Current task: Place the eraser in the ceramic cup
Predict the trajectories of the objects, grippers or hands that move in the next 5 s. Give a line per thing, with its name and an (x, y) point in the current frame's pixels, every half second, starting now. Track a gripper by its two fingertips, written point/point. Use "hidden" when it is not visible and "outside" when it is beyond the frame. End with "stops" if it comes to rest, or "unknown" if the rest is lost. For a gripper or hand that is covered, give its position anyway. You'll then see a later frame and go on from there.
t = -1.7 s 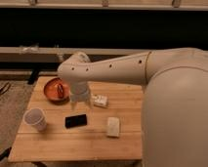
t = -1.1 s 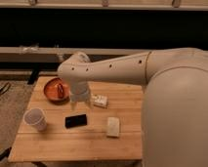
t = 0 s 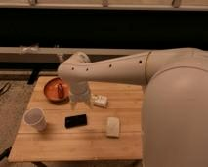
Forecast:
robot's right gripper: (74, 109)/(94, 107) (74, 109)/(94, 107) (74, 109)/(94, 107) (74, 109)/(94, 107) (74, 109)/(94, 106) (69, 113)/(86, 104) (73, 116)/(86, 105) (70, 118)/(81, 105) (66, 125)/(75, 110) (67, 127)/(74, 112) (68, 125)/(75, 110)

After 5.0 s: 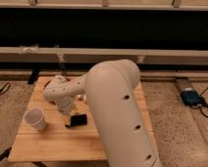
black rectangular eraser: (76, 121) (76, 121) (76, 121) (76, 121) (76, 120) (72, 115) (64, 107) (52, 101) (41, 101) (33, 103) (30, 105)
robot's right gripper: (68, 125)/(75, 110) (67, 127)/(74, 112) (67, 128)/(74, 113) (68, 128)/(75, 113) (70, 125)/(74, 117) (68, 113)/(69, 112) (58, 104)/(58, 103) (47, 98)/(48, 97) (35, 97)/(36, 96) (25, 100)/(26, 99) (19, 102)/(20, 101)

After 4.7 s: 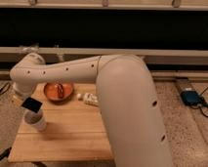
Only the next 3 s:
black rectangular eraser: (30, 104) (30, 106) (29, 109) (29, 111) (34, 118) (37, 121) (37, 121)
robot's right gripper: (22, 101)/(23, 100) (18, 104)/(19, 103) (15, 108)/(21, 102) (12, 115)/(30, 98) (12, 116)/(31, 98) (16, 111)/(35, 95) (24, 108)/(42, 93)

